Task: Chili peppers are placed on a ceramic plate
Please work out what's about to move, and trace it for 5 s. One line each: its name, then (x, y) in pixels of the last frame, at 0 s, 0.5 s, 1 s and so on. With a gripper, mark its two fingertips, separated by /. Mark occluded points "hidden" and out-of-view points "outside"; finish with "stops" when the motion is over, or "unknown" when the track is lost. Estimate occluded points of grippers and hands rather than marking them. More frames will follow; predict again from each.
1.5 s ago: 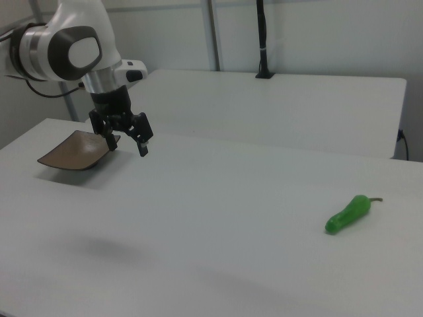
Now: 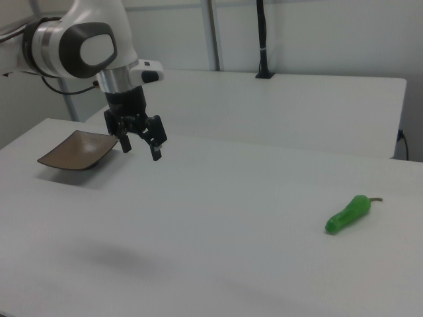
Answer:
green chili pepper: (350, 214) (350, 214) (350, 214) (350, 214) (350, 214) (350, 214) (350, 213) (349, 212) (333, 202) (310, 189) (286, 175)
gripper: (157, 159)/(130, 152) (187, 153)/(160, 144) (236, 158)/(211, 147) (293, 173)/(268, 157) (339, 198)/(314, 180) (355, 213)/(330, 193) (357, 224)/(333, 204) (350, 222)/(341, 214) (351, 218)/(343, 211) (342, 197)/(333, 192) (289, 184)/(281, 179)

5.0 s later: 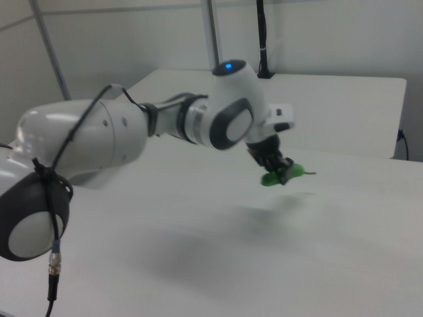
green chili pepper: (284, 174) (223, 156) (166, 139) (133, 134) (101, 129) (78, 136) (72, 150) (71, 155) stops
gripper: (285, 183)/(277, 179) (224, 155)/(217, 151) (165, 147)/(159, 143) (124, 137)/(119, 133) (100, 136)/(95, 131) (77, 142)/(72, 137) (78, 143)/(65, 127) (81, 151)/(65, 141) (88, 158)/(65, 158) (114, 157)/(87, 159) (129, 158)/(102, 154)

